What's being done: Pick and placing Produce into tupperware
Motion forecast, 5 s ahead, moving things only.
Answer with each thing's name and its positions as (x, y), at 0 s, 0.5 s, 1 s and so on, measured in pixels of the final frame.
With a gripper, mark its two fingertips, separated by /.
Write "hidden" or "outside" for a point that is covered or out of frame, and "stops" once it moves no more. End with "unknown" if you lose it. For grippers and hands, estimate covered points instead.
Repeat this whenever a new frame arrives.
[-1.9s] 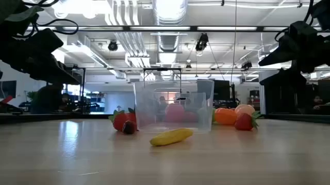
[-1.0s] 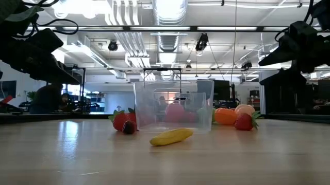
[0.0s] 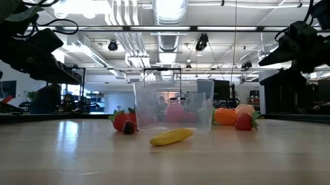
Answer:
robot's left gripper: (76, 89)/(76, 88) (76, 89)/(76, 89) (76, 89)/(76, 88) (76, 89)/(76, 88) (76, 89)/(75, 89) (76, 89)/(76, 89) (76, 88)/(76, 88) (78, 88)/(78, 88) (80, 81)/(81, 81) (80, 81)/(80, 81) (91, 36)/(91, 36)
robot's right gripper: (259, 67)/(260, 83) (259, 67)/(260, 83) (259, 67)/(260, 83) (259, 67)/(260, 83) (259, 67)/(260, 83) (259, 67)/(260, 83) (259, 67)/(260, 83) (254, 67)/(259, 82) (249, 38)/(253, 56) (252, 16)/(254, 34) (247, 15)/(247, 37)

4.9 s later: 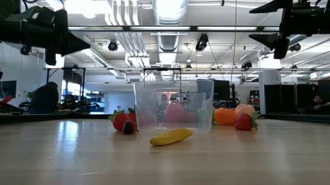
robot's left gripper: (92, 48)/(92, 47) (83, 17)/(83, 16) (89, 19)/(89, 18) (89, 20)/(89, 19) (88, 22)/(88, 21) (84, 25)/(84, 24) (91, 16)/(92, 11) (112, 18)/(115, 6) (126, 24)/(129, 18) (135, 52)/(137, 45) (142, 56)/(145, 44)
robot's right gripper: (248, 14)/(248, 35) (245, 18)/(245, 40) (247, 14)/(246, 37) (248, 3)/(247, 25) (237, 15)/(242, 33) (234, 17)/(241, 34) (226, 26)/(236, 40) (225, 36)/(237, 45) (233, 47)/(245, 55) (239, 53)/(251, 60) (249, 60)/(258, 64)

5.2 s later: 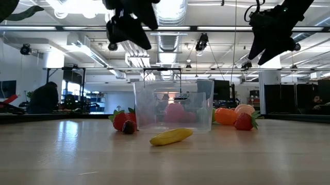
peach: (244, 114) (244, 114) (244, 114) (244, 114) (244, 114) (244, 114) (244, 114) (244, 114) (244, 113) (243, 112) (236, 97)
robot's left gripper: (149, 46)/(154, 28) (132, 8)/outside (118, 23)/outside (119, 66)/(121, 57) (124, 87)/(118, 87) (117, 92)/(111, 91) (117, 87)/(109, 85) (116, 85)/(110, 84) (114, 88)/(107, 88) stops
robot's right gripper: (250, 60)/(258, 65) (254, 59)/(264, 68) (275, 66)/(286, 73) (274, 68)/(284, 72) (276, 68)/(282, 72) (267, 66)/(276, 70) (271, 76)/(276, 80) (261, 99)/(263, 102) (248, 116)/(250, 116) (241, 126)/(244, 124) (240, 120)/(242, 120)

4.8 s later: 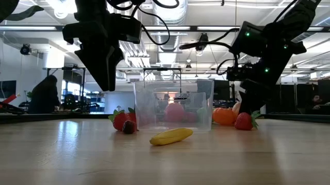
peach: (242, 112) (227, 75) (204, 62) (183, 89) (183, 111) (188, 112) (192, 113) stops
robot's left gripper: (112, 90)/(107, 90) (112, 90)/(107, 90) (115, 50)/(118, 47) (100, 57)/(106, 52) (101, 59)/(106, 55) (118, 83)/(119, 83) (136, 107)/(132, 110) (143, 115)/(140, 119) (143, 119)/(141, 121) (140, 119)/(138, 121) (143, 77)/(141, 78)
robot's right gripper: (238, 123)/(241, 122) (228, 85)/(231, 89) (194, 67)/(196, 76) (176, 78)/(179, 89) (180, 69)/(185, 80) (202, 43)/(208, 52) (225, 36)/(233, 49) (230, 45)/(238, 57) (226, 54)/(235, 64) stops

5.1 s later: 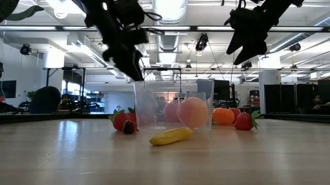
small dark red fruit: (149, 119) (149, 119) (149, 119) (149, 119) (149, 119) (149, 119) (148, 119) (148, 119) (155, 119) (164, 119) (173, 119)
robot's left gripper: (142, 83)/(140, 83) (141, 109)/(139, 111) (144, 109)/(143, 111) (142, 110)/(141, 114) (144, 115)/(142, 118) (144, 116)/(141, 119) (142, 118)/(140, 121) (141, 119)/(140, 120) (146, 98)/(146, 98) (160, 71)/(160, 70) (165, 87)/(170, 79)

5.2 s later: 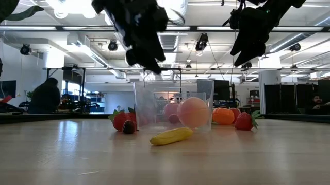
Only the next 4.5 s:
small dark red fruit: (174, 119) (175, 119) (175, 119) (175, 119) (175, 119) (175, 119) (175, 119) (175, 119) (175, 119) (165, 119)
red apple: (232, 115) (232, 115) (232, 115) (232, 115) (232, 115) (233, 115) (223, 90) (206, 48) (184, 70) (175, 115)
robot's left gripper: (160, 72)/(163, 62) (133, 81)/(132, 78) (133, 81)/(133, 78) (134, 81)/(134, 79) (134, 81)/(135, 80) (134, 81)/(135, 80) (134, 81)/(135, 80) (127, 89)/(126, 89) (119, 74)/(123, 71) (117, 87)/(117, 81)
robot's right gripper: (231, 56)/(235, 66) (251, 79)/(252, 84) (239, 98)/(242, 100) (240, 120)/(239, 117) (234, 124)/(234, 122) (232, 123)/(233, 122) (224, 102)/(227, 104) (200, 50)/(201, 58) (179, 70)/(181, 79) (175, 51)/(179, 65)

